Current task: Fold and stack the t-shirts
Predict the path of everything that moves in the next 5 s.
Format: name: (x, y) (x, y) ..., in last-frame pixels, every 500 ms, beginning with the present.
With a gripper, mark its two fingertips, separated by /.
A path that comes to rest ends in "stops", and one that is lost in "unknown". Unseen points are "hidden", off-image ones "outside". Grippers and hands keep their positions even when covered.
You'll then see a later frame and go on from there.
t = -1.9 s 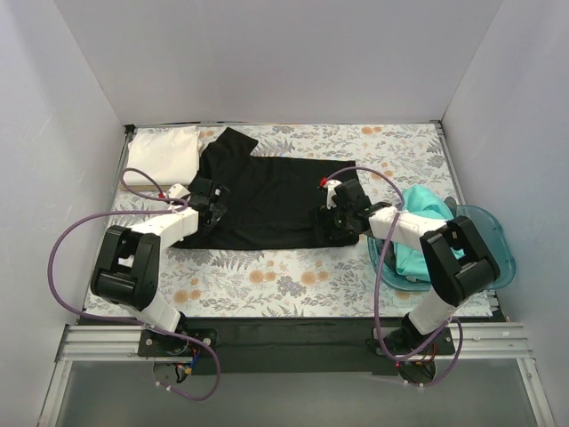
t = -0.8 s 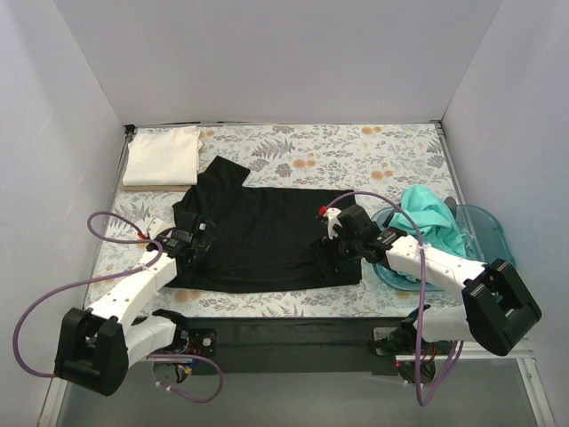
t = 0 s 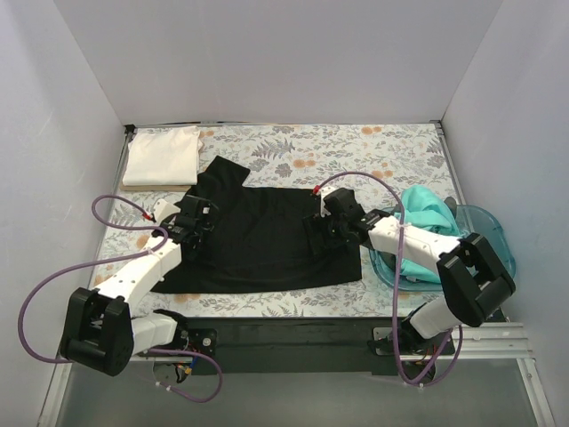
robot's left gripper: (194, 246)/(211, 219) (189, 258)/(206, 231) (194, 259)/(212, 233) (206, 236)/(225, 213) (206, 207)/(228, 186) (210, 163)/(230, 148) (209, 157)/(226, 147) (218, 157)/(219, 157) (220, 164)/(221, 163) (217, 170)/(218, 169) (218, 174)/(219, 173)
robot's right gripper: (308, 247)/(333, 237) (315, 257)/(339, 246) (318, 259)/(342, 247) (321, 257)/(346, 246) (326, 253)/(352, 243) (330, 251)/(357, 241) (330, 254)/(357, 244) (330, 253)/(357, 243) (329, 242)/(356, 234) (333, 184)/(361, 185) (335, 182)/(359, 181)

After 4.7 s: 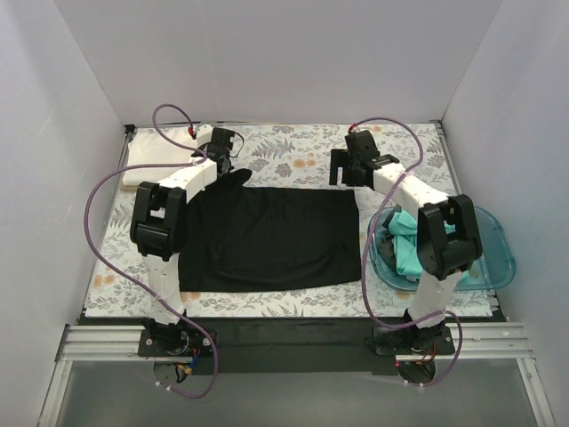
black t-shirt: (263, 237) (263, 237) (263, 238) (263, 238) (263, 240) (262, 244) (261, 248) (261, 251) stops
robot's left gripper: (217, 173)/(218, 172) (218, 174)/(219, 174) (215, 182)/(216, 181) (213, 179)/(214, 179) (206, 186)/(207, 185) (197, 201)/(198, 200) (189, 219)/(190, 218) (186, 240)/(187, 239) (181, 263)/(182, 262) (173, 277)/(179, 266) (187, 261)/(198, 240)
robot's right gripper: (333, 181)/(361, 182) (337, 185)/(358, 183) (342, 192)/(357, 191) (349, 196)/(349, 196) (349, 198)/(349, 198) (351, 199)/(351, 199) (352, 203)/(352, 203) (354, 208)/(354, 208) (354, 232)/(354, 232) (347, 231)/(357, 229) (329, 232)/(355, 225)

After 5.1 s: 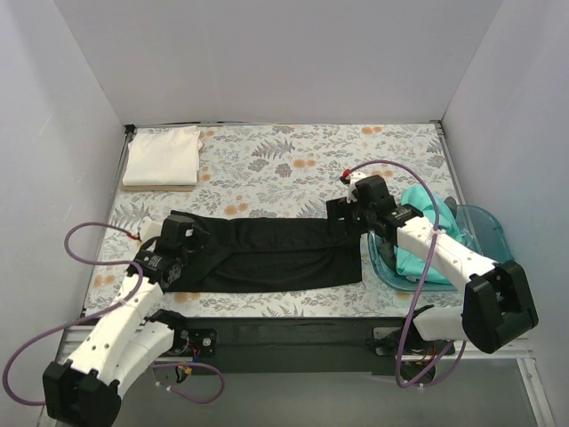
black t-shirt: (262, 254) (262, 254) (262, 254) (262, 254) (263, 254) (263, 254) (264, 254) (271, 248) (289, 229) (292, 219) (291, 219)
robot's left gripper: (192, 257)/(204, 235) (203, 258)/(220, 237) (218, 268)/(236, 249) (226, 273)/(244, 256) (231, 259)/(249, 245) (234, 270)/(254, 253) (211, 262)/(231, 239) (218, 245)/(237, 223) (266, 185)/(287, 172) (275, 161)/(298, 152) (271, 163)/(296, 155)
robot's right gripper: (326, 232)/(352, 225) (300, 251)/(323, 242) (301, 252)/(323, 243) (302, 252)/(324, 243) (303, 250)/(326, 241) (310, 240)/(334, 231) (312, 240)/(337, 231) (310, 256)/(333, 247) (296, 290)/(314, 277) (280, 291)/(298, 277) (284, 261)/(307, 247)

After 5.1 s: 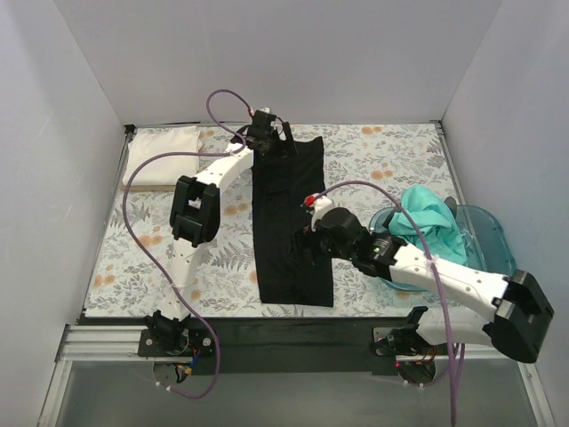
black t-shirt: (291, 220) (291, 220) (291, 220) (291, 220) (290, 223) (289, 224) (287, 227) (285, 222) (285, 207) (285, 202) (285, 198)
robot's left gripper: (272, 162)/(296, 153) (269, 204)/(297, 196) (256, 284)/(283, 276) (264, 296)/(275, 292) (261, 299)/(263, 299) (262, 301)/(263, 300) (257, 310)/(259, 309) (275, 279)/(277, 279) (269, 232)/(270, 231) (266, 205)/(267, 204) (258, 200)/(259, 199)
robot's right gripper: (287, 258)/(310, 244) (315, 257)/(342, 248) (315, 278)/(339, 267) (318, 291)/(339, 283) (318, 306)/(332, 300) (325, 310)/(327, 310) (327, 313)/(327, 313) (311, 272)/(311, 272) (313, 222)/(313, 222) (318, 203)/(318, 203) (311, 198)/(311, 198)

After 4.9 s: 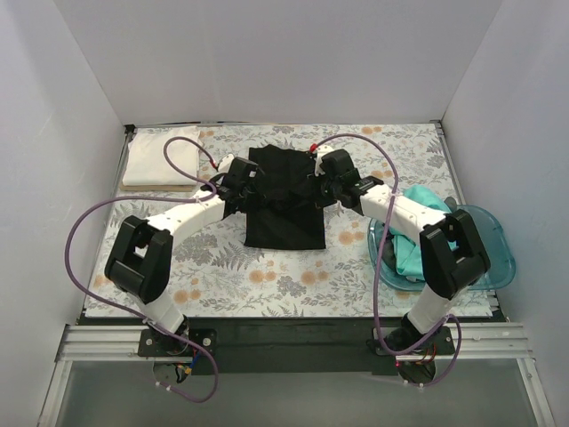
black t-shirt: (285, 198) (285, 198) (285, 198) (285, 198) (285, 198) (285, 199) (285, 200) (285, 210) (285, 227) (283, 226) (283, 217)
robot's left gripper: (258, 202)/(259, 201) (247, 203)/(270, 189) (239, 224)/(263, 209) (244, 248)/(254, 241) (249, 252)/(250, 252) (247, 254)/(248, 253) (241, 251)/(252, 243) (248, 248)/(249, 247) (253, 283)/(255, 283) (253, 250)/(254, 250) (242, 230)/(244, 229)
robot's right gripper: (312, 199)/(312, 199) (302, 193)/(323, 187) (305, 222)/(328, 213) (311, 242)/(333, 237) (315, 245)/(327, 243) (320, 249)/(320, 249) (318, 250)/(318, 250) (319, 254)/(319, 254) (328, 278)/(328, 278) (326, 247)/(326, 247) (321, 234)/(321, 234)

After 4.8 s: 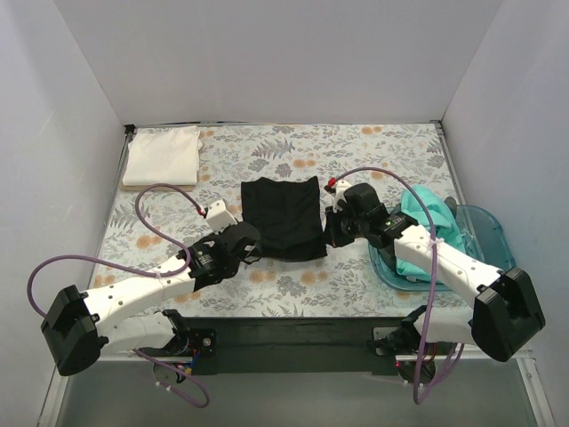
black t-shirt: (283, 220) (283, 213) (283, 207) (283, 200) (281, 195) (281, 195) (281, 195) (281, 195) (266, 189) (249, 182) (209, 163)
robot's left gripper: (246, 238)/(247, 238) (246, 221)/(248, 221) (246, 191)/(248, 190) (244, 175)/(246, 174) (246, 172)/(247, 172) (238, 173)/(259, 162) (240, 189)/(263, 179) (240, 195)/(262, 188) (251, 188)/(252, 188) (223, 172)/(225, 172) (177, 139)/(179, 139)
robot's right gripper: (322, 239)/(322, 239) (321, 217)/(321, 217) (322, 196)/(322, 196) (320, 177)/(320, 177) (317, 174)/(317, 174) (308, 172)/(328, 170) (320, 206)/(342, 200) (334, 221)/(355, 211) (341, 233)/(364, 224) (340, 243)/(363, 236) (340, 241)/(363, 234)

